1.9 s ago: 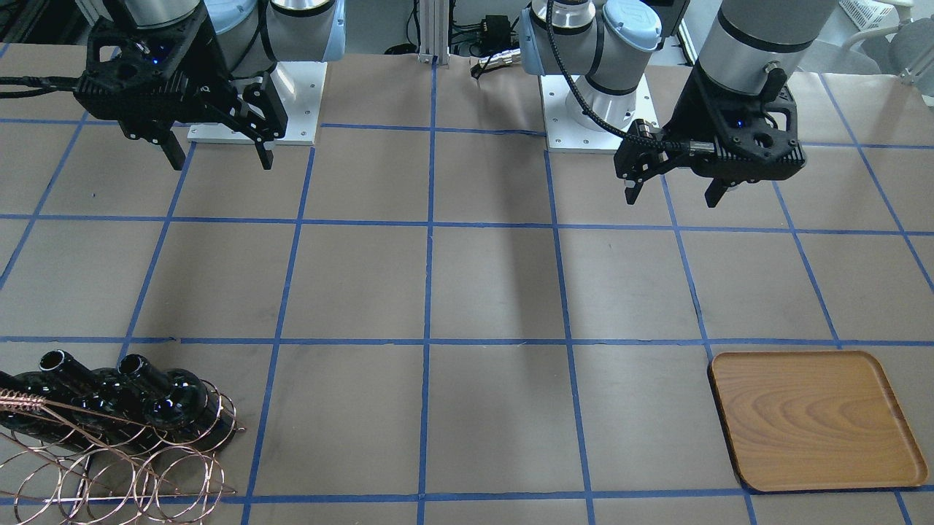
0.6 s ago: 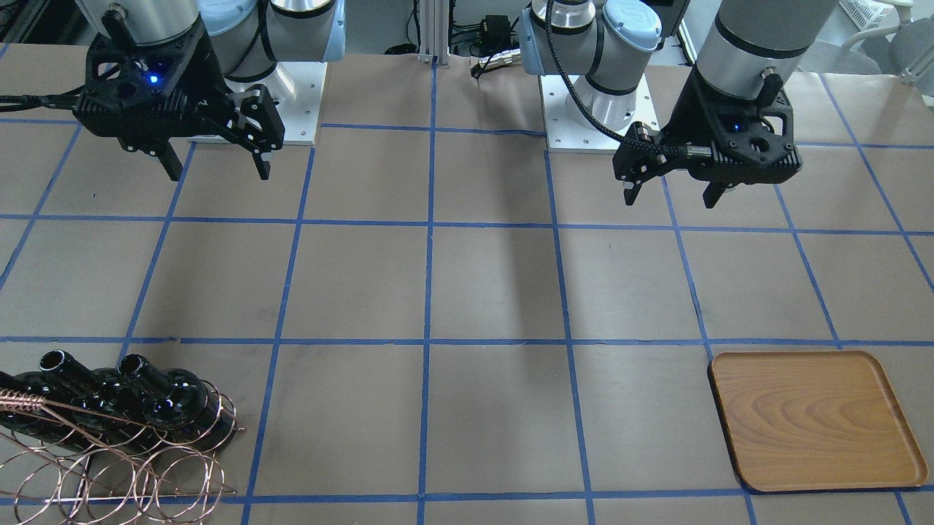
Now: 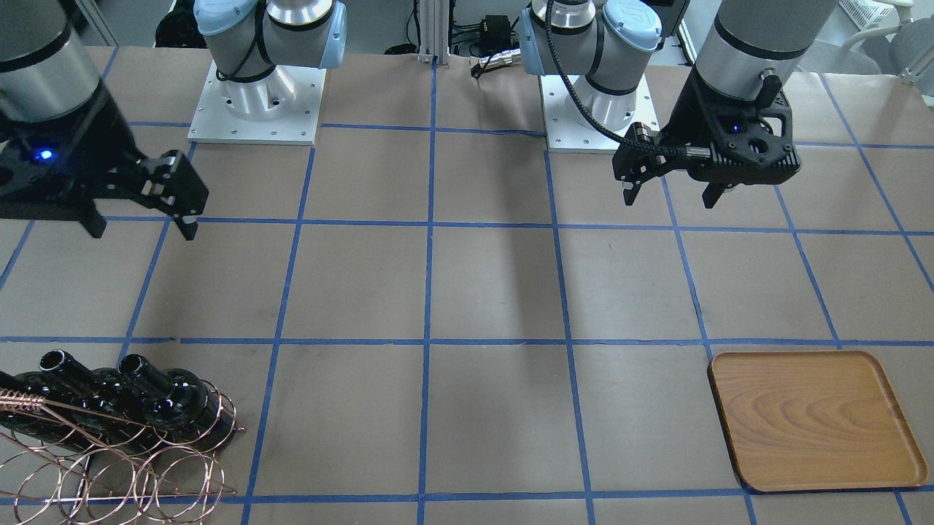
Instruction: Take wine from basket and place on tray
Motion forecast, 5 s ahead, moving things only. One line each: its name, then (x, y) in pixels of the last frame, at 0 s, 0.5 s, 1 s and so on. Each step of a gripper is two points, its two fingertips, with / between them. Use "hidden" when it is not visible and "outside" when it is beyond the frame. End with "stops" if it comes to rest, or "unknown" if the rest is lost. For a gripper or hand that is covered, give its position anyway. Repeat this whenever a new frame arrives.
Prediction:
dark wine bottle: (108, 403) (108, 403) (108, 403) (97, 398) (83, 393) (99, 375) (185, 328) (271, 280) (349, 272) (426, 273) (458, 273)
robot's left gripper: (701, 204)/(629, 202) (700, 204)/(629, 202) (700, 205)/(629, 202) (700, 205)/(629, 202) (700, 205)/(628, 203) (700, 206)/(628, 203) (702, 206)/(631, 203) (703, 206)/(632, 203) (707, 201)/(636, 199) (724, 199)/(656, 200) (744, 201)/(678, 205)
robot's right gripper: (194, 233)/(109, 230) (109, 315)/(24, 314) (109, 355)/(29, 357) (106, 368)/(54, 370) (77, 372)/(49, 373) (27, 321)/outside (97, 229)/(67, 228) (253, 229)/(228, 226) (364, 229)/(341, 224) (445, 232)/(423, 228) (488, 223)/(467, 218)

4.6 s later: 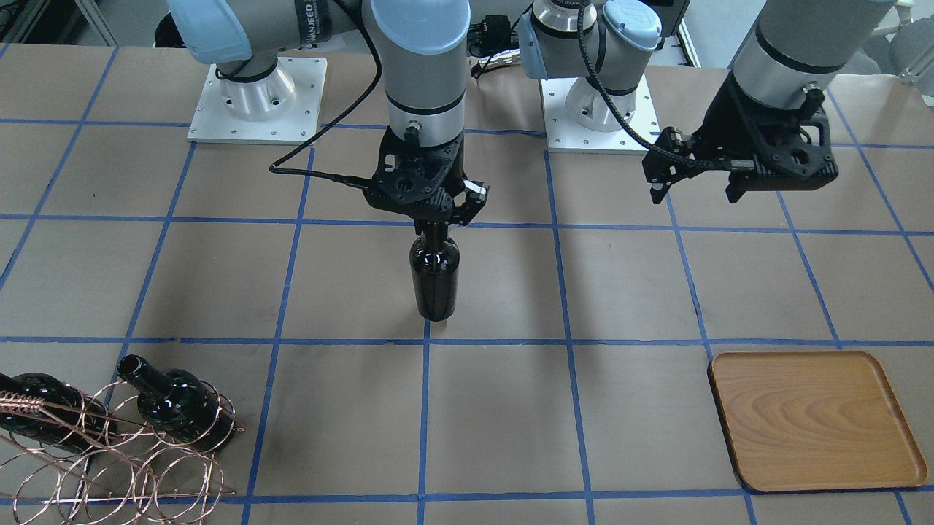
dark wine bottle: (435, 273) (461, 273) (487, 273) (499, 273) stops
robot's left gripper: (730, 199)/(662, 201) (744, 201)/(678, 205) (743, 202)/(677, 205) (744, 201)/(678, 205) (758, 198)/(690, 205) (757, 205)/(689, 212) (704, 219)/(634, 218) (623, 213)/(554, 208) (563, 224)/(497, 214) (543, 244)/(482, 233) (536, 246)/(485, 237)
robot's right gripper: (451, 230)/(429, 226) (492, 223)/(471, 218) (514, 228)/(493, 222) (518, 227)/(492, 220) (538, 221)/(478, 207) (482, 211)/(415, 198) (333, 204)/(256, 196) (258, 192)/(176, 188) (252, 185)/(168, 182) (254, 191)/(171, 188) (250, 197)/(165, 194)

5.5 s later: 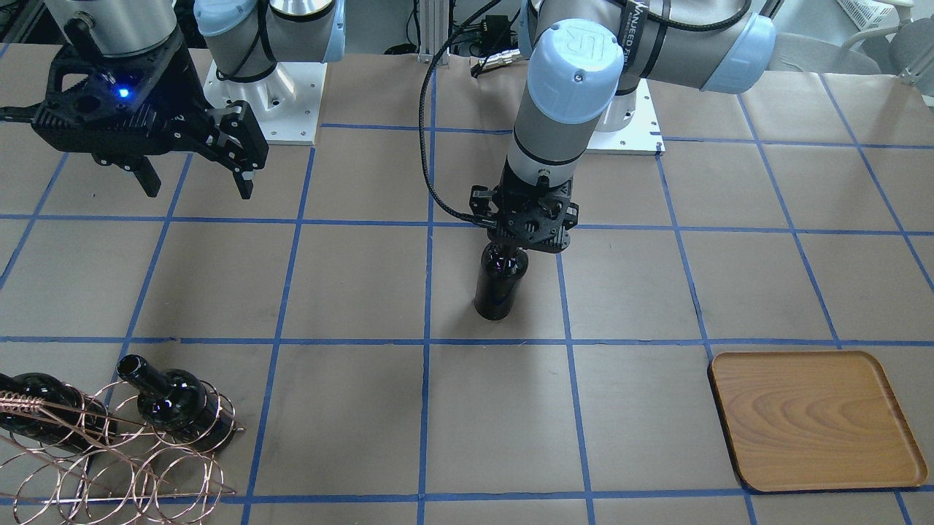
dark wine bottle: (499, 273) (526, 283) (559, 295) (697, 342) (776, 370) (826, 388) (853, 399) stops
robot's left gripper: (531, 243)/(491, 236) (524, 240)/(503, 236) (582, 255)/(558, 250) (740, 306)/(714, 300) (870, 349)/(843, 342) (909, 367)/(883, 361) (912, 369)/(887, 364) (919, 369)/(882, 361) outside/(869, 307) (832, 257)/(750, 248) (715, 220)/(638, 216)

